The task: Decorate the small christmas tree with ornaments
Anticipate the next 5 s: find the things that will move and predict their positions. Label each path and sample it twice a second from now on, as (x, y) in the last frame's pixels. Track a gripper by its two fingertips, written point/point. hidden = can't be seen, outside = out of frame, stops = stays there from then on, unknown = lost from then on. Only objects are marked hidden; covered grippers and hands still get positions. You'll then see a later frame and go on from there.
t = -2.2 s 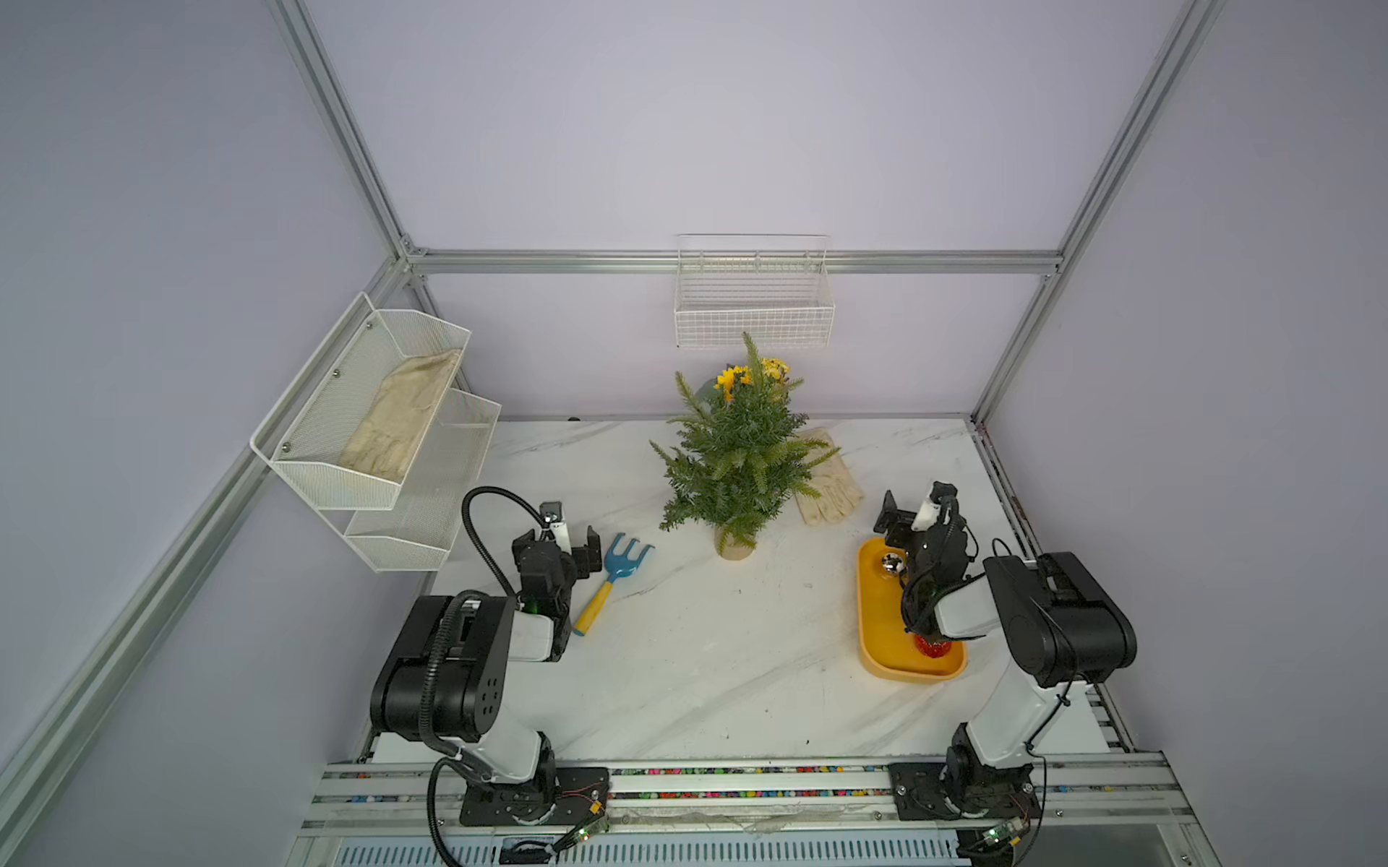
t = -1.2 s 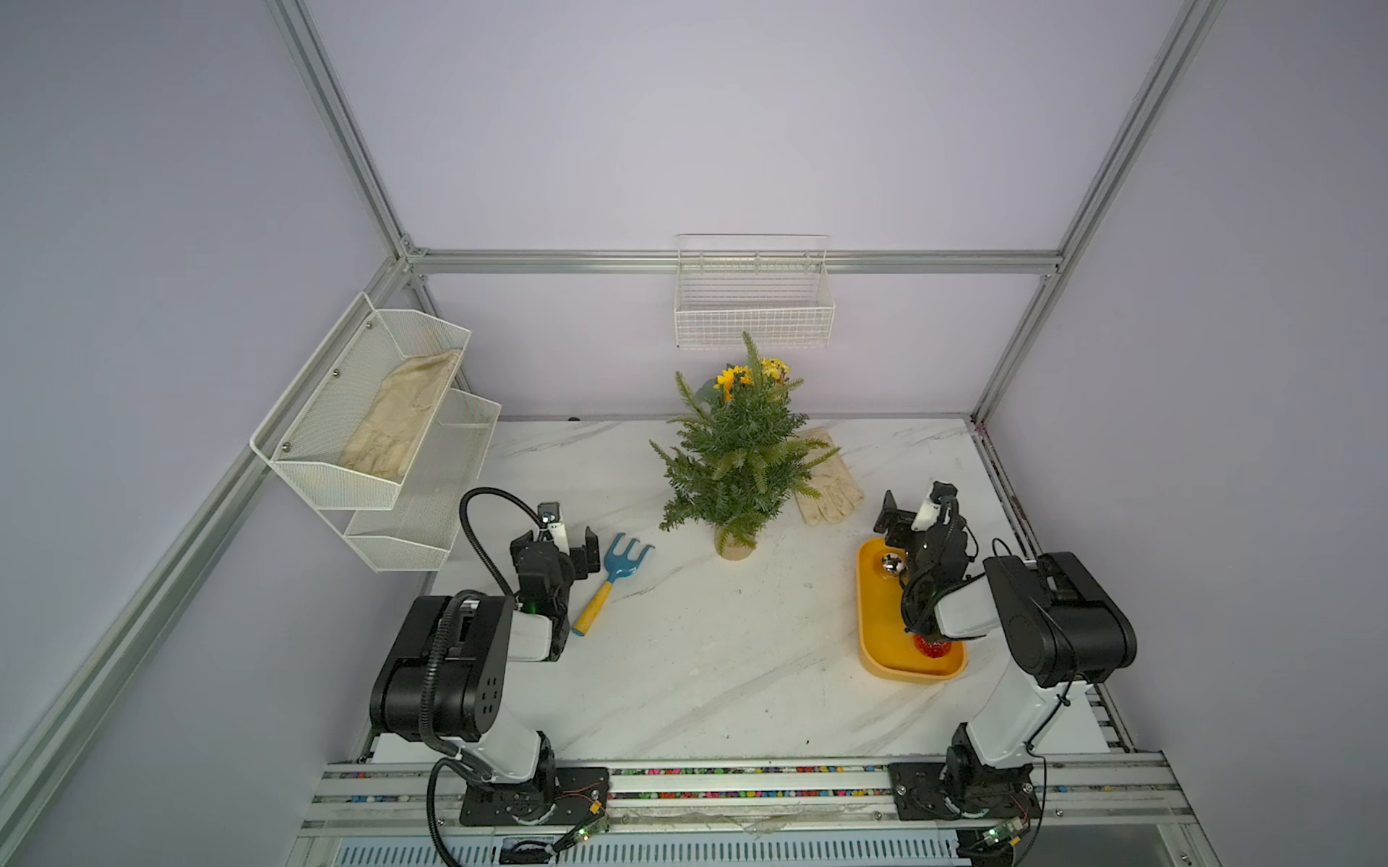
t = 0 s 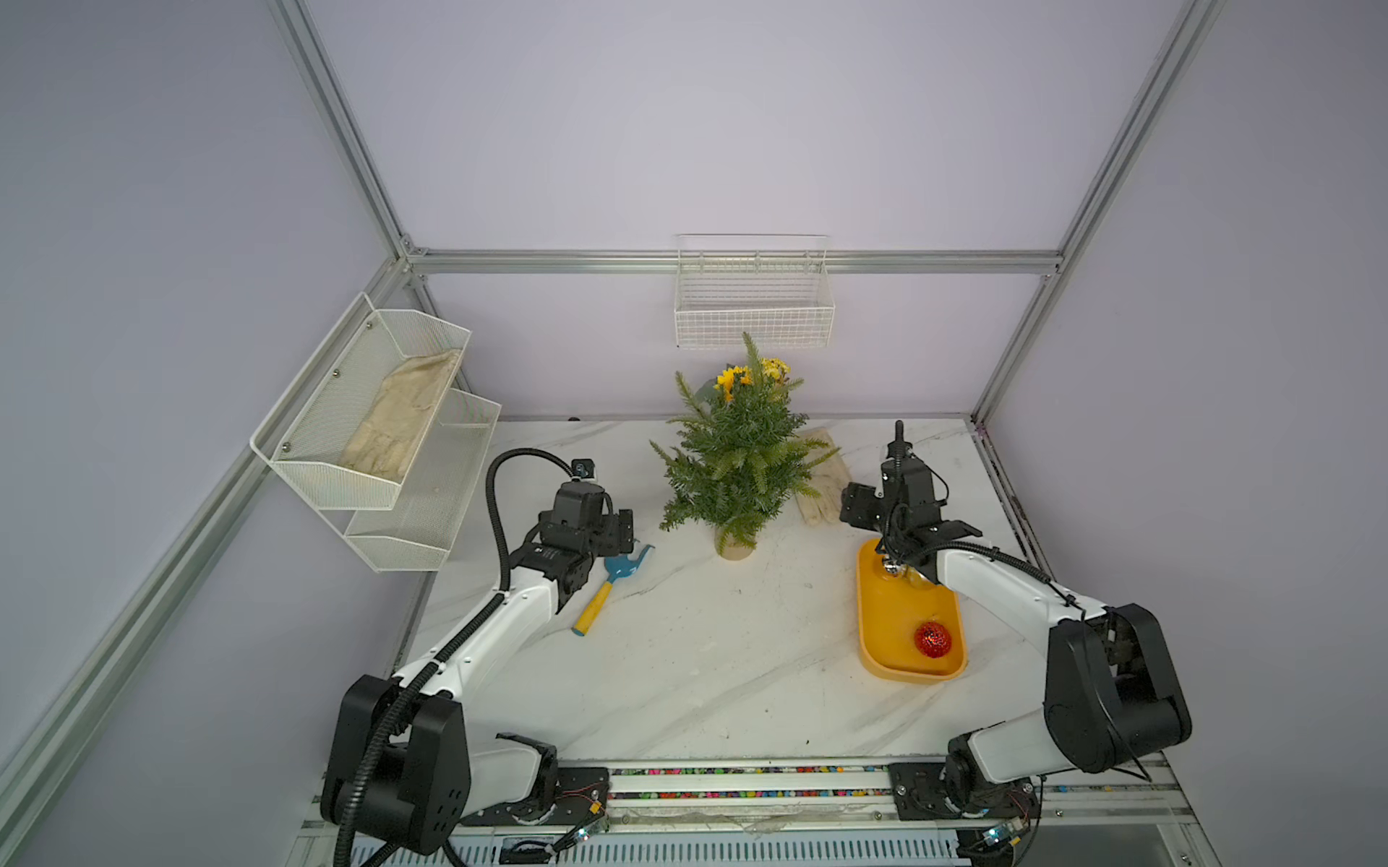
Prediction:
yellow plastic tray: (909, 609) (907, 609) (900, 609) (851, 631) (789, 638) (755, 633) stops
red patterned ball ornament: (933, 639) (930, 639) (920, 637) (879, 647) hidden (787, 613) hidden hidden hidden hidden hidden
gold ball ornament: (920, 568) hidden hidden hidden hidden (709, 613) stops
silver ball ornament: (891, 564) hidden hidden hidden hidden (703, 642) hidden hidden (703, 642) stops
robot's right gripper: (843, 492)/(880, 501) (837, 552)/(859, 558) (845, 569)/(849, 570) (784, 599)/(789, 598) (717, 661)/(720, 657) (712, 688)/(713, 682) (711, 703)/(711, 672) (706, 639)/(732, 616) (733, 617)/(770, 623) (765, 605)/(799, 617) (767, 608)/(801, 620)

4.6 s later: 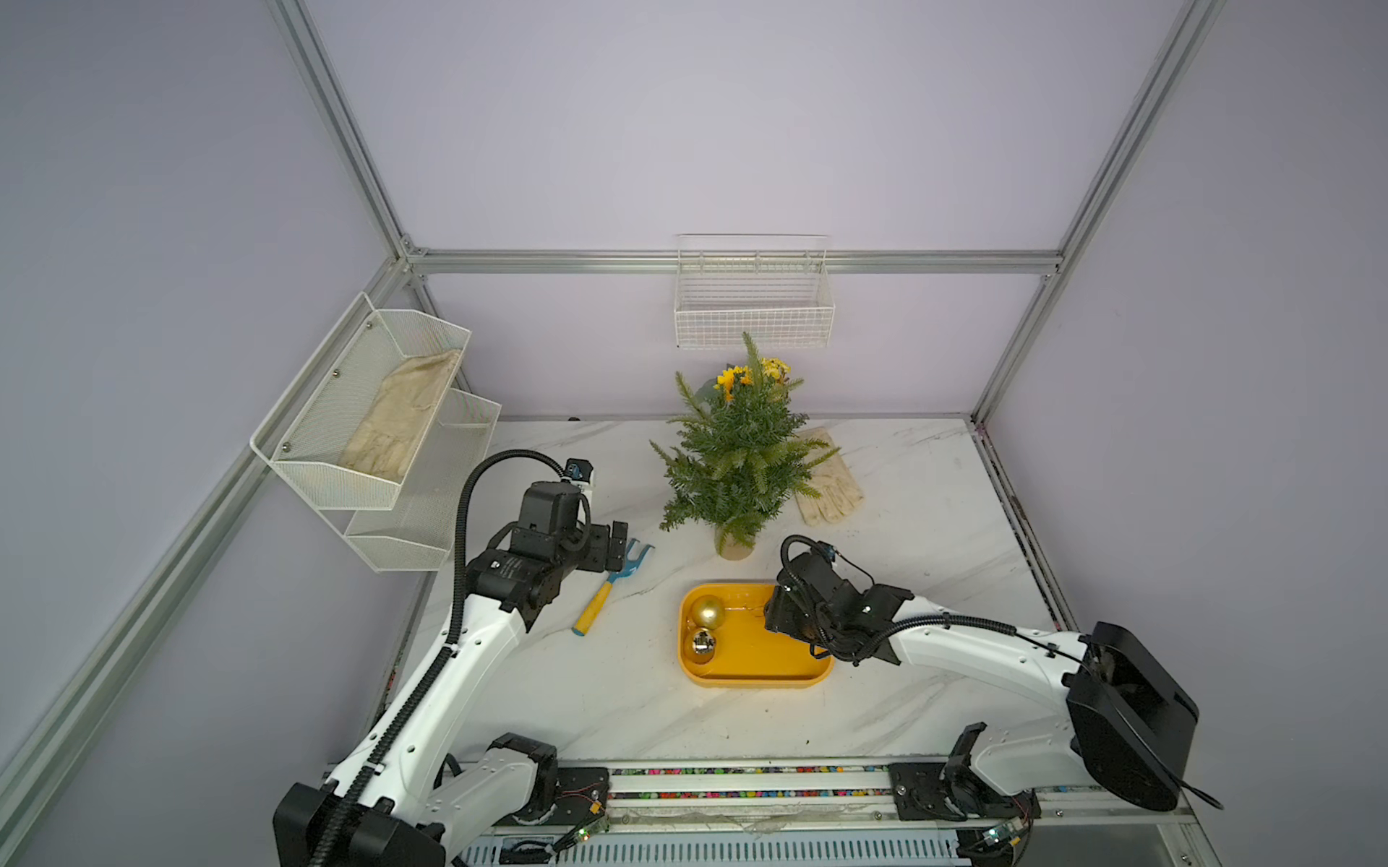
red patterned ball ornament: hidden hidden hidden hidden hidden (786, 553) (780, 504) (771, 475) (768, 471) (771, 469) (776, 463)
robot's left gripper: (562, 524)/(621, 532) (560, 524)/(619, 532) (559, 524)/(618, 531) (558, 524)/(616, 531) (570, 518)/(627, 527) (627, 506)/(677, 530) (659, 483)/(699, 510) (708, 468)/(730, 504) (722, 471)/(739, 503) (723, 475)/(728, 484) (727, 472)/(727, 473)
robot's right gripper: (766, 608)/(800, 620) (766, 606)/(799, 618) (768, 606)/(798, 618) (773, 600)/(800, 610) (776, 592)/(803, 594) (773, 563)/(797, 554) (766, 498)/(791, 485) (760, 484)/(782, 469) (755, 479)/(778, 465) stops

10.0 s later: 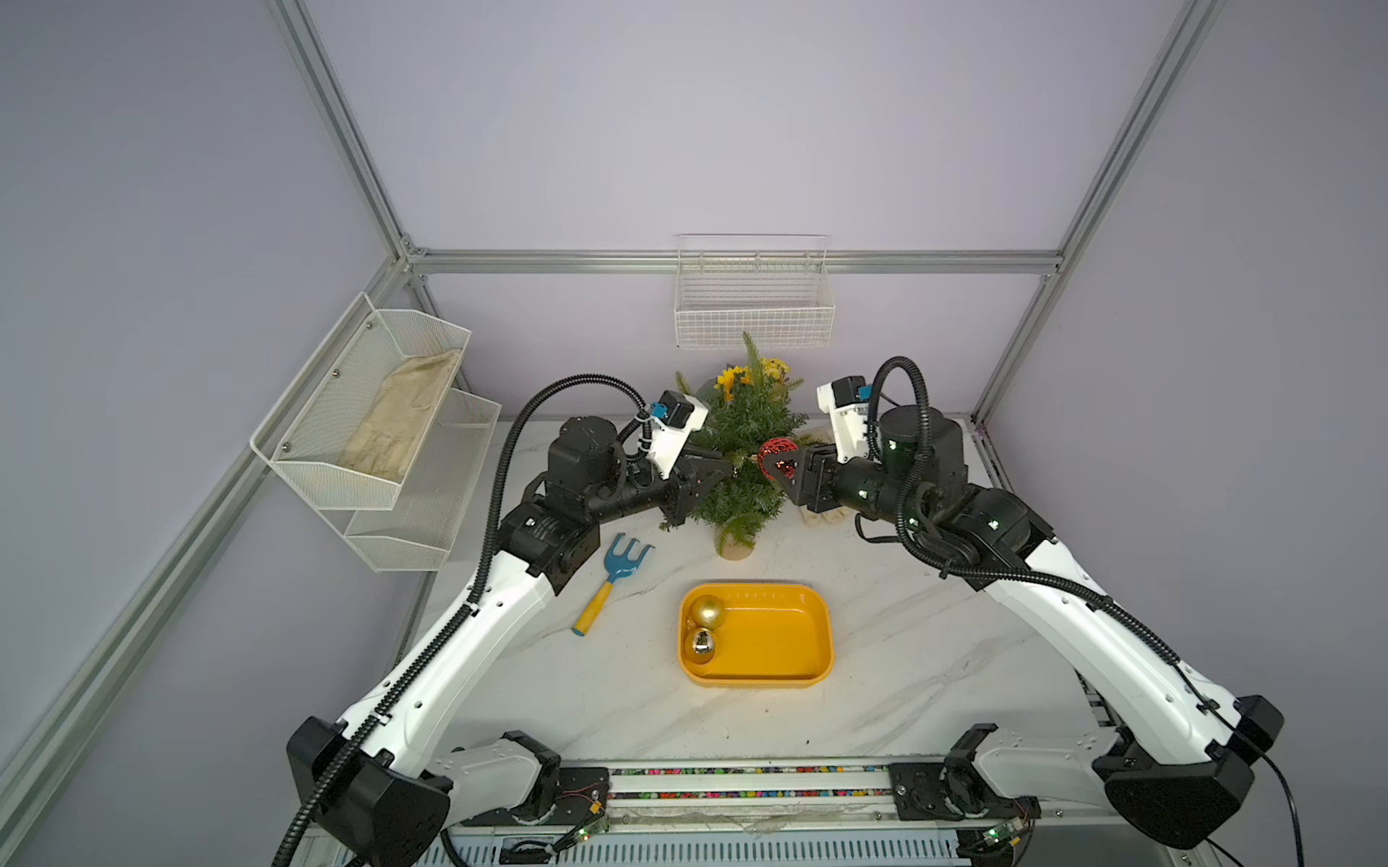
red patterned ball ornament: (781, 460) (741, 486) (720, 493) (722, 491) (727, 493) stops
robot's left gripper: (722, 457)/(730, 466) (724, 458)/(732, 466) (711, 463)/(723, 474) (655, 497)/(680, 512) (624, 513)/(652, 529) (615, 519)/(644, 535) stops
robot's right gripper: (765, 461)/(791, 456) (759, 476)/(789, 470) (775, 477)/(806, 471) (792, 540)/(816, 540) (720, 625)/(740, 629) (705, 615)/(729, 631) (700, 602)/(724, 619) (692, 604)/(716, 620) stops

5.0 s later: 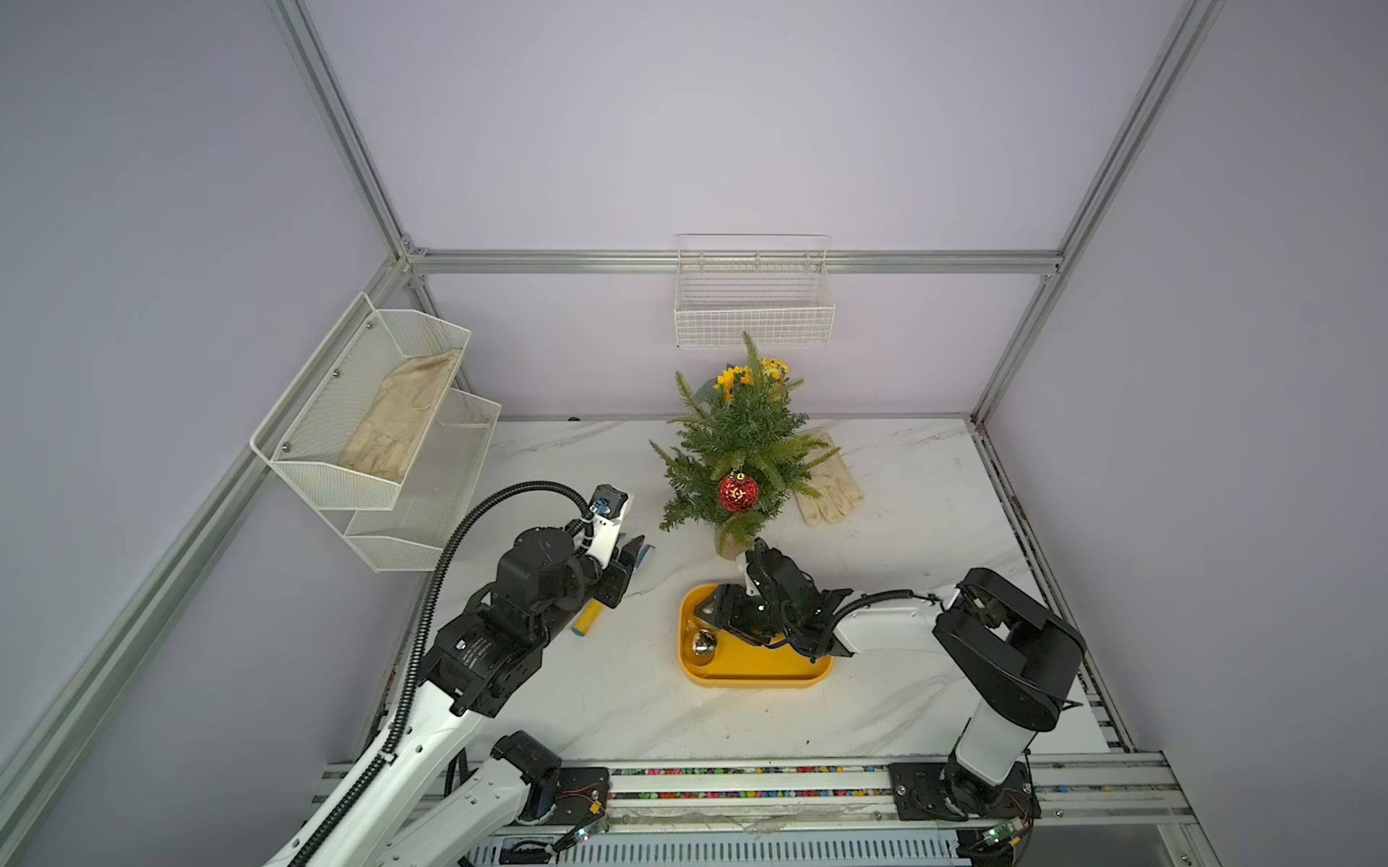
gold ball ornament: (714, 611) (738, 593) (768, 577) (815, 520) (859, 459) (865, 422) (859, 406) (854, 410) (852, 418) (853, 423) (854, 434)
robot's right gripper: (695, 612)/(719, 625) (718, 595)/(739, 608) (756, 576)/(778, 587) (803, 525)/(829, 536) (842, 457)/(873, 468) (850, 417)/(880, 429) (842, 396)/(867, 407) (836, 412)/(859, 424) (838, 413)/(861, 425) (839, 422)/(860, 433) (841, 434)/(863, 445)

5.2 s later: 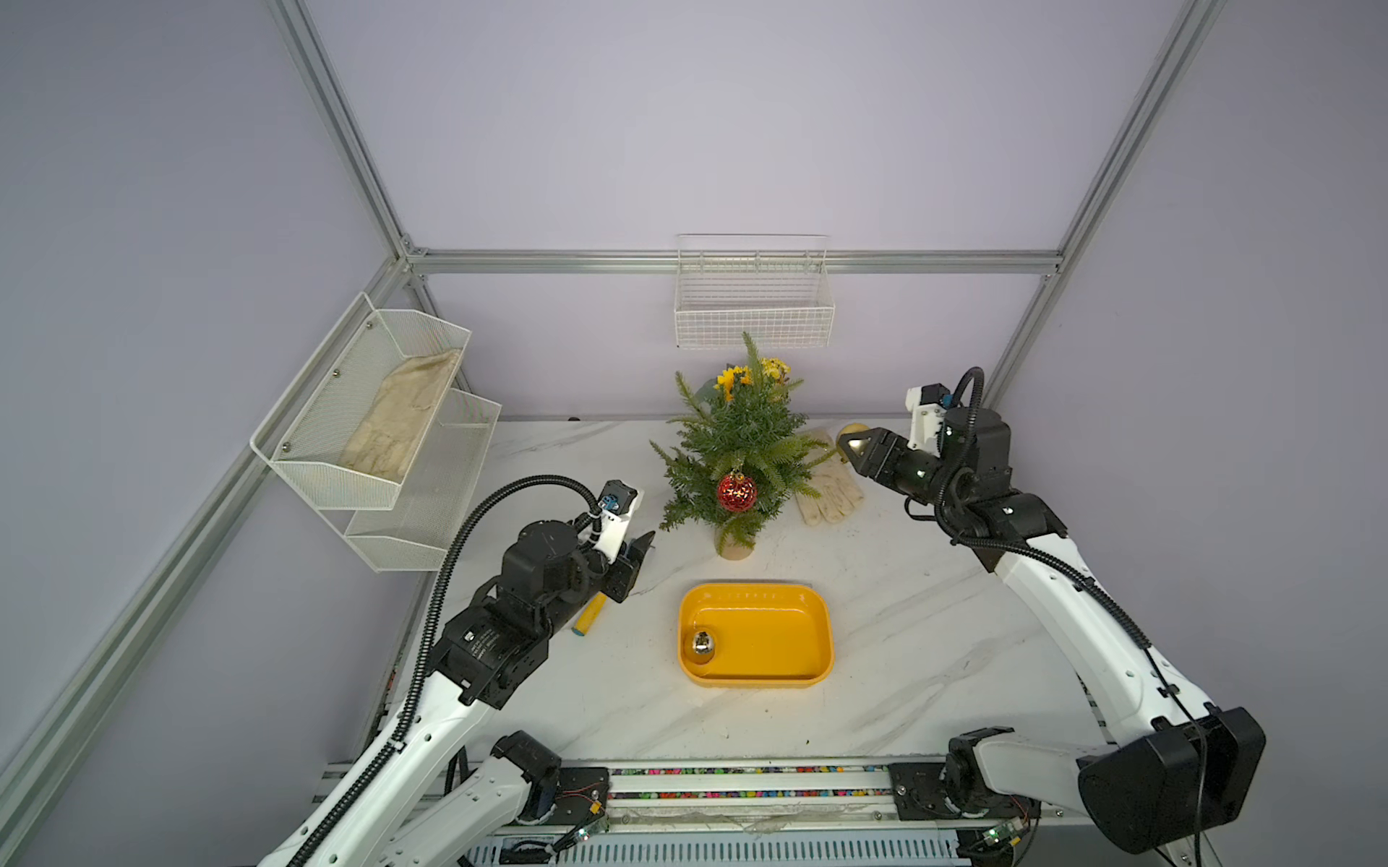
gold ball ornament: (854, 440) (865, 438) (861, 442) (855, 449) (838, 469) (830, 462) (825, 470) (831, 486) (836, 495) (833, 489) (829, 482)
robot's left gripper: (623, 515)/(652, 533) (623, 515)/(652, 533) (624, 515)/(653, 534) (624, 515)/(653, 534) (624, 515)/(653, 534) (632, 520)/(659, 537) (680, 591)/(704, 608) (694, 636)/(723, 656) stops
robot's right gripper: (842, 439)/(864, 451) (852, 434)/(874, 447) (850, 440)/(872, 453) (846, 441)/(870, 456) (846, 443)/(870, 458) (859, 444)/(885, 459) (864, 482)/(892, 496) stops

